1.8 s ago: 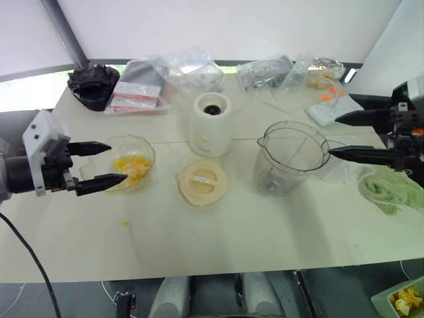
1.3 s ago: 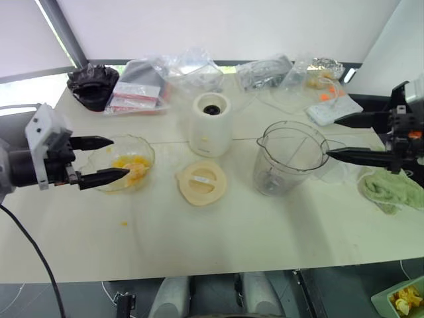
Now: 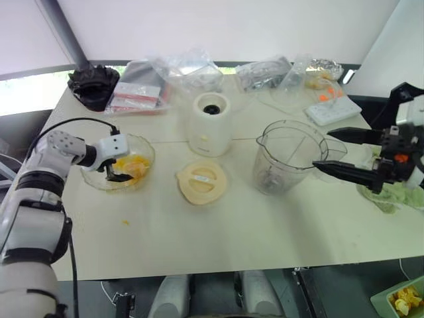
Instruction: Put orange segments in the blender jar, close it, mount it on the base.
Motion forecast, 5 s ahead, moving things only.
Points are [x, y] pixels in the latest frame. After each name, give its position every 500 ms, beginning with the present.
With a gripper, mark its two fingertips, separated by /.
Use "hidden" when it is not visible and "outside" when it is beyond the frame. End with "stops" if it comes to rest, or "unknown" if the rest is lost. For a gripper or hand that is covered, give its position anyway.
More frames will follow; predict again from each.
peeled orange piece: [135, 170] [137, 166] [140, 165] [142, 164] [137, 158] [135, 140] [170, 92] [205, 45] [265, 37] [274, 96] [284, 155]
left gripper: [128, 155]/[134, 178] [134, 156]/[140, 176] [138, 157]/[142, 175] [141, 157]/[144, 171] [138, 152]/[141, 165] [136, 134]/[140, 150] [172, 88]/[180, 104] [208, 42]/[219, 59] [270, 32]/[282, 48] [290, 52]/[301, 75] [309, 73]/[320, 102]
right gripper: [327, 133]/[312, 163] [329, 136]/[311, 166] [326, 125]/[309, 155] [323, 118]/[306, 148] [319, 116]/[302, 147] [317, 116]/[300, 146] [324, 118]/[305, 148] [331, 121]/[310, 151] [351, 128]/[325, 157] [372, 141]/[342, 170] [392, 154]/[358, 182]

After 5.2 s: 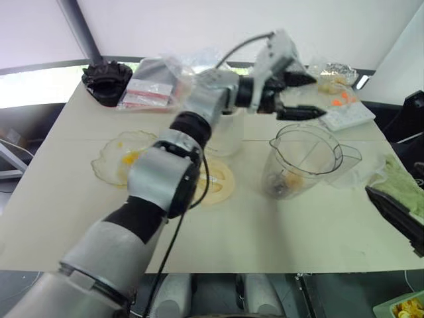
translucent plastic measuring cup: [346, 161] [346, 161] [346, 161] [346, 161] [346, 161] [346, 161] [347, 164] [348, 166] [347, 167] stops
left gripper: [317, 81]/[327, 113] [241, 139]/[247, 166] [227, 161]/[236, 186] [227, 163]/[237, 188] [227, 162]/[238, 188] [227, 161]/[237, 187] [226, 160]/[236, 187] [225, 160]/[236, 187] [225, 160]/[235, 186] [227, 162]/[237, 189] [228, 162]/[238, 189]
right gripper: [401, 159]/[365, 187] [420, 167]/[391, 185] [406, 173]/[379, 183] [396, 172]/[370, 180] [390, 169]/[367, 175] [384, 166]/[367, 170] [379, 165]/[369, 168] [377, 167]/[371, 169] [376, 168]/[370, 171] [374, 176]/[368, 179] [374, 178]/[367, 180]

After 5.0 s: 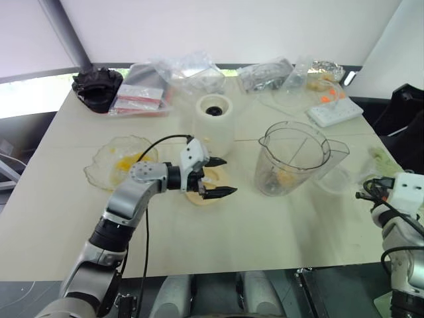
translucent plastic measuring cup: [346, 170] [346, 170] [346, 170] [348, 171] [352, 169] [363, 148] [391, 101] [368, 90] [357, 91] [349, 100] [344, 106]
left gripper: [228, 162]/[238, 189] [228, 162]/[238, 189] [228, 162]/[238, 189] [227, 161]/[237, 189] [226, 160]/[236, 188] [223, 156]/[234, 183] [218, 152]/[229, 179] [208, 149]/[219, 175] [203, 147]/[215, 173] stops
right gripper: [374, 178]/[367, 180] [382, 176]/[364, 180] [381, 173]/[367, 176] [379, 169]/[370, 172] [381, 165]/[374, 169] [393, 145]/[388, 150] [419, 96]/[418, 103] [400, 64]/[395, 72] [392, 56]/[388, 64] [383, 63]/[379, 69] [376, 66]/[372, 72]

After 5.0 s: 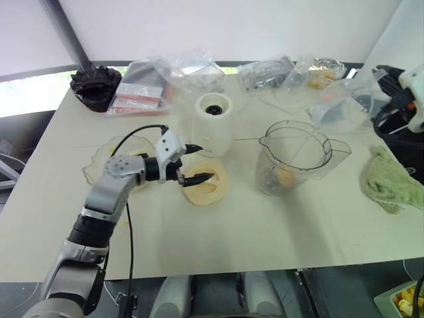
beige blender lid: [204, 182] [204, 182] [204, 182] [204, 182] [204, 182] [204, 182] [204, 182] [204, 182] [204, 182] [213, 181] [211, 175]
translucent plastic measuring cup: [344, 106] [344, 105] [370, 111] [363, 139] [356, 155] [354, 157] stops
left gripper: [203, 148]/[215, 174] [204, 148]/[215, 174] [203, 148]/[215, 174] [198, 150]/[211, 175] [195, 150]/[209, 176] [195, 152]/[209, 178] [194, 156]/[207, 182] [196, 162]/[196, 181] [207, 174]/[206, 185] [216, 174]/[216, 182] [212, 168]/[213, 177]
right gripper: [376, 66]/[372, 72] [376, 70]/[371, 76] [406, 101]/[399, 109] [391, 134]/[383, 138] [385, 152]/[374, 155] [392, 162]/[373, 166] [398, 176]/[370, 183] [380, 179]/[348, 187] [364, 176]/[331, 190] [365, 182]/[331, 192] [356, 168]/[324, 176]

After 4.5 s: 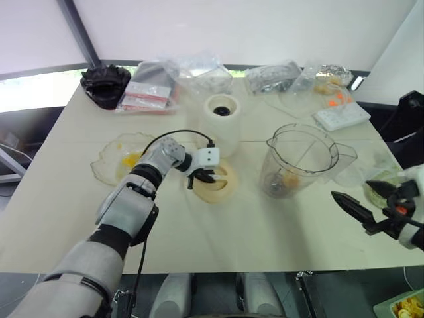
peeled orange piece: [288, 179] [288, 179] [288, 179] [274, 179] [250, 180] [227, 182] [228, 182] [228, 182] [229, 184] [233, 184] [236, 181]
clear blender jar: [290, 161] [290, 161] [290, 161] [274, 162] [248, 164] [221, 166] [222, 166] [222, 166] [223, 168] [229, 167] [230, 164]
beige blender lid: [213, 181] [211, 175] [209, 169] [213, 158] [223, 145] [233, 132] [225, 143] [221, 151] [221, 157] [227, 155] [227, 150]
left gripper: [216, 174]/[216, 182] [212, 168]/[213, 177] [208, 162]/[211, 172] [212, 150]/[215, 161] [223, 136]/[226, 148] [233, 122]/[237, 134] [226, 134]/[228, 145] [221, 141]/[223, 153] [222, 147]/[224, 157] [227, 145]/[231, 155] [229, 132]/[242, 149]
right gripper: [365, 182]/[331, 192] [356, 168]/[324, 176] [346, 155]/[317, 161] [321, 152]/[300, 156] [290, 153]/[277, 157] [259, 154]/[253, 158] [259, 154]/[253, 158] [259, 155]/[253, 159] [259, 157]/[253, 162] [264, 157]/[258, 161] [265, 154]/[259, 158]

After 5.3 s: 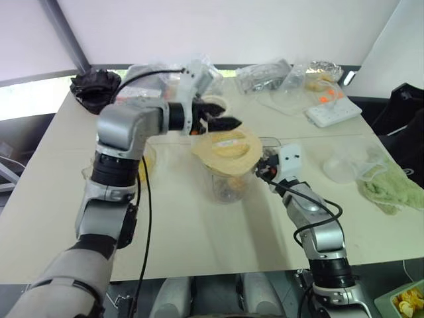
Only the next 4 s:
peeled orange piece: [237, 182] [242, 179] [269, 131] [250, 113] [232, 95] [221, 87] [222, 92] stops
clear blender jar: [231, 164] [237, 161] [272, 108] [249, 91] [227, 74] [214, 66] [214, 72] stops
beige blender lid: [228, 150] [235, 146] [276, 81] [252, 58] [229, 36] [215, 24] [215, 34] [212, 38] [213, 38]
left gripper: [226, 110]/[242, 123] [178, 101]/[195, 111] [165, 170]/[184, 180] [169, 171]/[189, 181] [174, 172]/[194, 182] [176, 172]/[197, 182] stops
right gripper: [266, 154]/[260, 158] [272, 151]/[266, 156] [317, 97]/[309, 101] [292, 78]/[285, 82] [267, 59]/[260, 64] [252, 49]/[246, 54] [252, 56]/[245, 60] [258, 69]/[242, 74] [264, 87]/[242, 93]

